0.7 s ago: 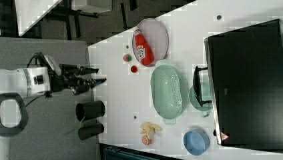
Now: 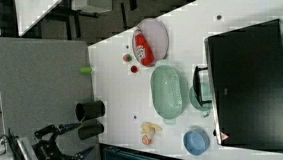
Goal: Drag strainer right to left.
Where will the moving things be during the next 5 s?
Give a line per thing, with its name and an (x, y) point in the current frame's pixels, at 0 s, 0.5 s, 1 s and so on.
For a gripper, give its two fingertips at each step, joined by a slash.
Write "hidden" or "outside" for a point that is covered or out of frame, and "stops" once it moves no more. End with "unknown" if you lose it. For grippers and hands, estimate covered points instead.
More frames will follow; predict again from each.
green oval strainer: (168, 92) (168, 92) (168, 92) (167, 92) (163, 91) (159, 90) (153, 91) (145, 91) (138, 92) (131, 93) (124, 93)
black robot gripper: (82, 124)/(95, 146) (110, 111)/(119, 131) (137, 97)/(144, 117) (162, 85)/(165, 103) (159, 85)/(162, 103) (156, 86)/(159, 103) (150, 86)/(153, 102) (144, 86)/(146, 102) (137, 86)/(139, 101) (131, 88)/(133, 103) (126, 90)/(127, 104)

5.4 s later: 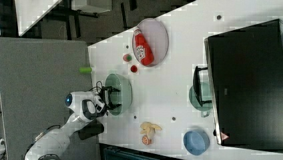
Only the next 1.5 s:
black robot gripper: (121, 91)/(122, 105) (117, 94)/(118, 108) (100, 84)/(104, 99) (74, 66)/(84, 82)

